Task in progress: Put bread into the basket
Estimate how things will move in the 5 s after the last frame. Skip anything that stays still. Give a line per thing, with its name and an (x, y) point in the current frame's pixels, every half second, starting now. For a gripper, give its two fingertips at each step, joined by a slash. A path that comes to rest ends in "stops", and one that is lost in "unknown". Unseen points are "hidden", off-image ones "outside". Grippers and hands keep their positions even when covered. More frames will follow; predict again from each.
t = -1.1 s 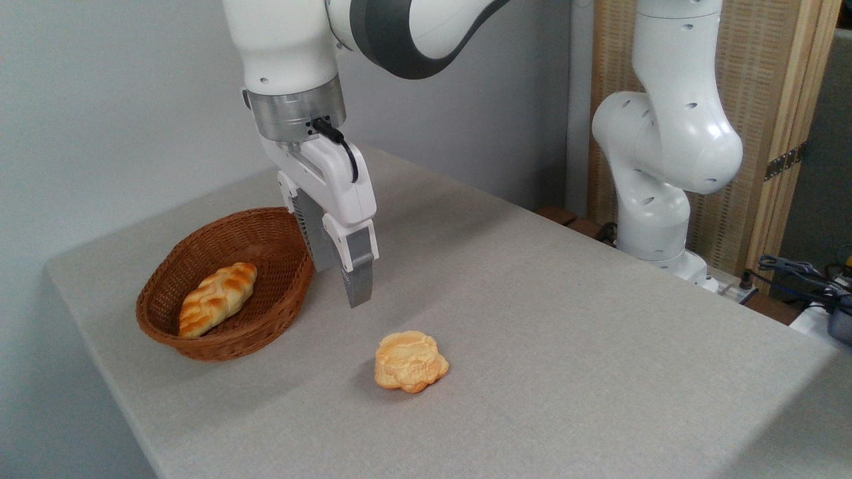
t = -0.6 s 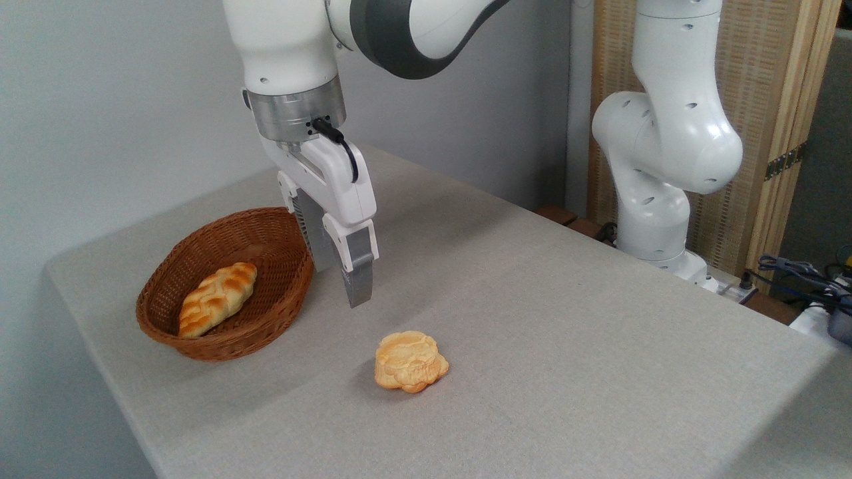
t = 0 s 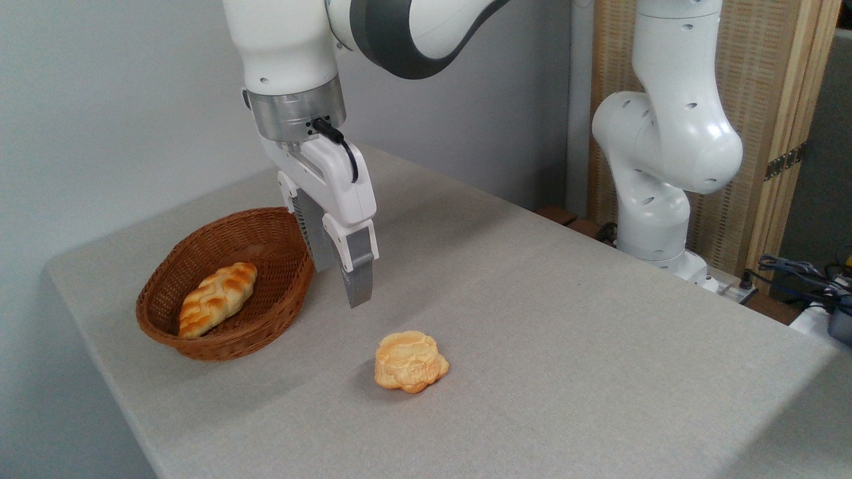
white gripper with gray fingers: (359, 303)/(325, 267) (362, 302)/(328, 267) (363, 302)/(328, 267) (364, 301)/(329, 267) (365, 301)/(330, 266) (366, 301)/(332, 266) (366, 301)/(332, 266) (367, 302)/(333, 267) (397, 331)/(357, 295) (417, 368)/(376, 330) (418, 383)/(380, 346)

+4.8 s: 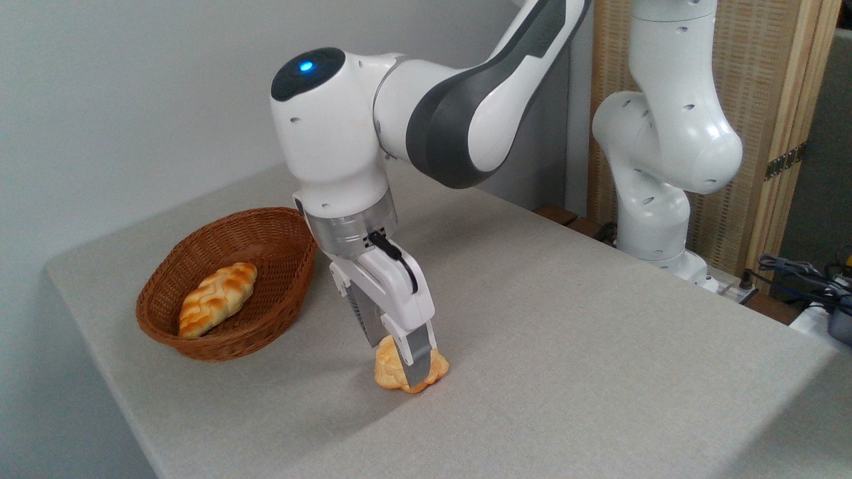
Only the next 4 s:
round golden bread roll: (410, 362) (410, 362) (388, 345) (300, 270) (249, 243) (237, 247) (225, 250) stops
white gripper with gray fingers: (418, 382)/(379, 343) (418, 386)/(381, 350) (389, 358)/(364, 332) (300, 279)/(278, 251) (252, 251)/(229, 226) (246, 257)/(214, 232) (240, 263)/(200, 238) (315, 291)/(274, 258) (355, 314)/(321, 275)

